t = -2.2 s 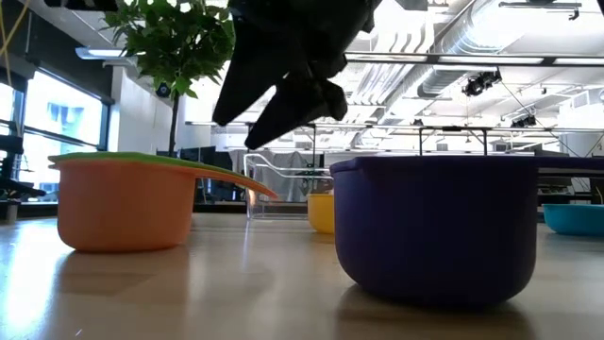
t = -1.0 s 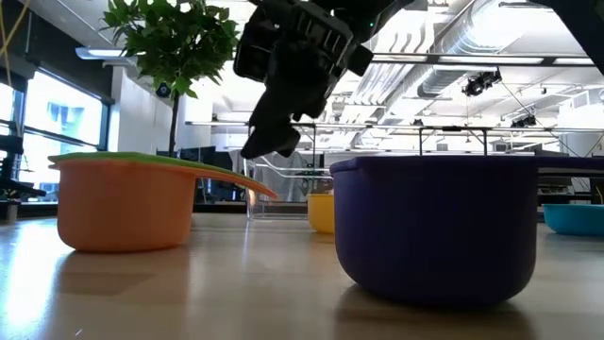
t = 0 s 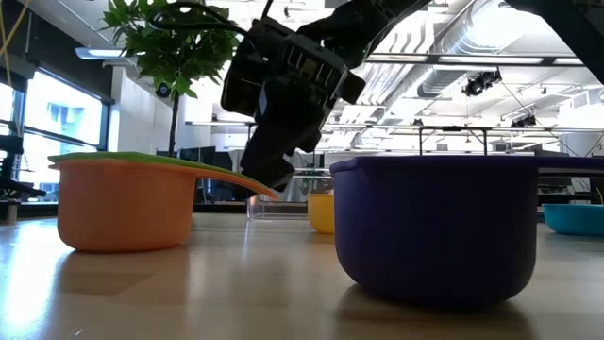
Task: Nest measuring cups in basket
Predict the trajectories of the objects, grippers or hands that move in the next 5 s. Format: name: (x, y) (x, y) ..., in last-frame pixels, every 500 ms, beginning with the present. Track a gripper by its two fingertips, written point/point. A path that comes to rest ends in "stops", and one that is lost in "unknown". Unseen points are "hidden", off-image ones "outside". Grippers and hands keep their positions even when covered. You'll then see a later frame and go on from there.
orange measuring cup: (135, 202) (136, 201) (168, 201) (165, 206) (176, 205) (188, 204) (194, 204) stops
green measuring cup: (137, 189) (138, 189) (164, 176) (170, 172) (183, 168) (197, 156) (211, 132) (229, 116) (278, 91) (309, 73) (297, 70)
robot's right gripper: (246, 167)/(238, 196) (245, 174)/(240, 189) (247, 168)/(246, 169) (249, 153)/(249, 153) (250, 144)/(250, 144) (267, 134)/(267, 134) (263, 103)/(263, 103) (271, 92)/(271, 92) (325, 68)/(325, 68) (355, 71)/(355, 71) (338, 34)/(338, 34)

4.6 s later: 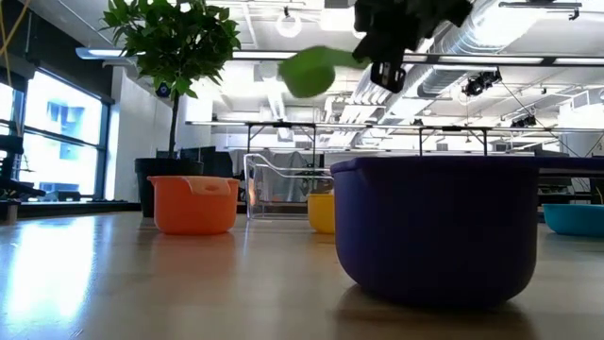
green measuring cup: (314, 70) (293, 70) (271, 69) (243, 76) (200, 112) (200, 142) (198, 146) (199, 151) (200, 157) (200, 170) (201, 192)
robot's right gripper: (354, 57)/(354, 57) (336, 35)/(336, 35) (323, 27)/(323, 27) (249, 32)/(249, 32) (214, 87)/(214, 87) (211, 109)/(211, 109) (212, 115)/(212, 115) (213, 119)/(213, 121) (211, 108)/(215, 127) (219, 119)/(223, 139) (235, 10)/(236, 31)

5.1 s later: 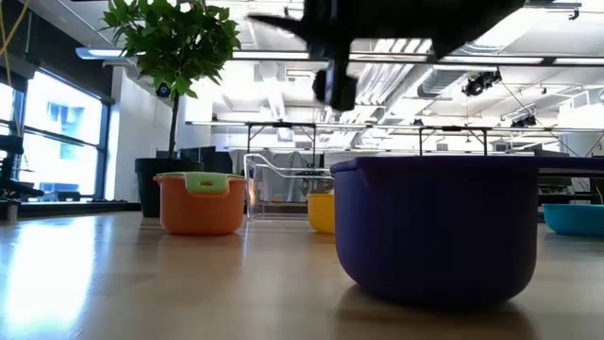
purple measuring cup: (442, 227) (442, 227) (442, 227) (442, 227) (442, 227) (442, 227) (452, 223) (466, 192) (330, 101) (246, 73) (217, 69)
robot's left gripper: outside outside outside outside outside outside outside (123, 2)/outside stops
robot's right gripper: outside/(249, 11) outside outside outside outside/(383, 25) (406, 106)/(388, 129) (440, 221)/(417, 225) (424, 227)/(423, 228) (318, 146)/(318, 146) (251, 99)/(251, 99) (231, 89)/(231, 89)

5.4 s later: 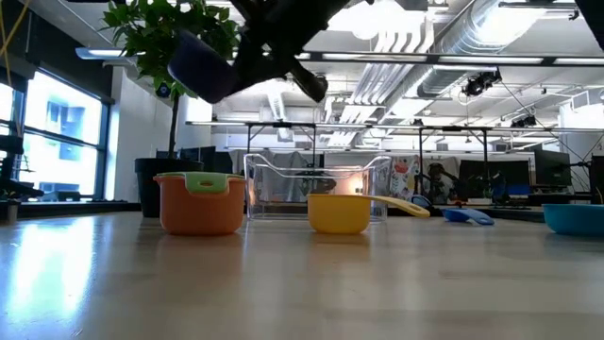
purple measuring cup: (203, 68) (203, 111) (209, 139) (206, 146) (205, 157) (204, 170) (204, 184) (204, 190) stops
robot's left gripper: (124, 2)/outside (124, 2)/outside (126, 3)/outside (126, 3)/outside (126, 3)/outside (126, 3)/outside (126, 4)/outside (126, 4)/outside (129, 5)/outside (132, 7)/outside (143, 19)/(146, 13)
robot's right gripper: (225, 94)/(225, 94) (225, 130)/(225, 130) (231, 150)/(231, 150) (226, 159)/(226, 159) (223, 158)/(228, 160) (221, 157)/(231, 161) (302, 175)/(308, 176) (351, 177)/(353, 175) (358, 155)/(359, 154) (370, 153)/(370, 152) (372, 105)/(372, 105)

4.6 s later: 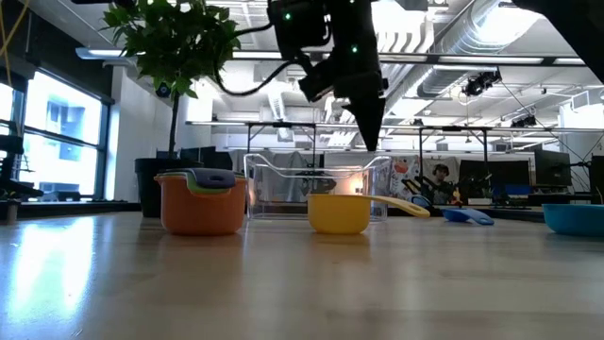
yellow measuring cup: (348, 212) (348, 212) (348, 212) (348, 212) (348, 212) (348, 212) (348, 212) (358, 203) (325, 157) (281, 109) (237, 60)
robot's left gripper: (134, 9)/(136, 2) (145, 21)/(147, 15) (149, 26)/(152, 21) (152, 31)/(156, 26) (153, 32)/(156, 27) (154, 32)/(158, 28) (154, 32)/(157, 28) (154, 32)/(157, 28) (155, 34)/(159, 30) (160, 43)/(163, 39) (160, 45)/(162, 41)
robot's right gripper: (374, 149)/(374, 149) (371, 95)/(371, 95) (402, 89)/(402, 89) (386, 94)/(389, 101) (349, 120)/(353, 128) (349, 176)/(354, 182) (343, 193)/(349, 198) (349, 212)/(351, 213) (320, 177)/(321, 178) (286, 88)/(287, 88) (255, 80)/(255, 80)

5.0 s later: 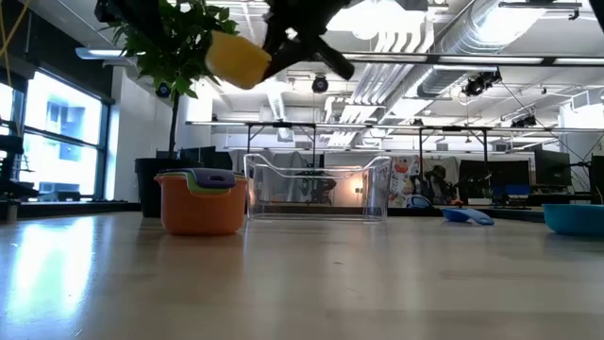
orange measuring cup: (203, 205) (203, 205) (203, 205) (204, 205) (207, 205) (207, 205) (207, 205) (207, 205) (207, 205) (207, 205) (219, 205)
green measuring cup: (203, 196) (203, 196) (203, 196) (204, 196) (206, 196) (206, 196) (206, 196) (206, 196) (206, 196) (206, 196) (219, 196)
purple measuring cup: (204, 190) (204, 190) (204, 190) (205, 190) (206, 190) (206, 190) (206, 190) (206, 190) (206, 190) (206, 190) (219, 190)
yellow measuring cup: (237, 60) (221, 101) (204, 142) (206, 158) (207, 171) (207, 179) (207, 181) (207, 181) (207, 181) (207, 181) (221, 181)
robot's left gripper: (160, 45)/(162, 41) (159, 45)/(161, 41) (158, 45)/(161, 41) (158, 45)/(161, 41) (158, 45)/(161, 41) (158, 45)/(161, 41) (153, 43)/(155, 39) (136, 54)/(136, 50) (117, 102)/(119, 100) (138, 146)/(141, 145) (143, 188)/(146, 188)
robot's right gripper: (255, 80)/(255, 80) (245, 131)/(245, 131) (231, 165)/(231, 165) (226, 171)/(235, 175) (225, 166)/(238, 172) (236, 150)/(248, 155) (207, 102)/(218, 110) (306, 67)/(315, 72) (357, 50)/(364, 53) (369, 48)/(375, 51) (378, 40)/(384, 42)

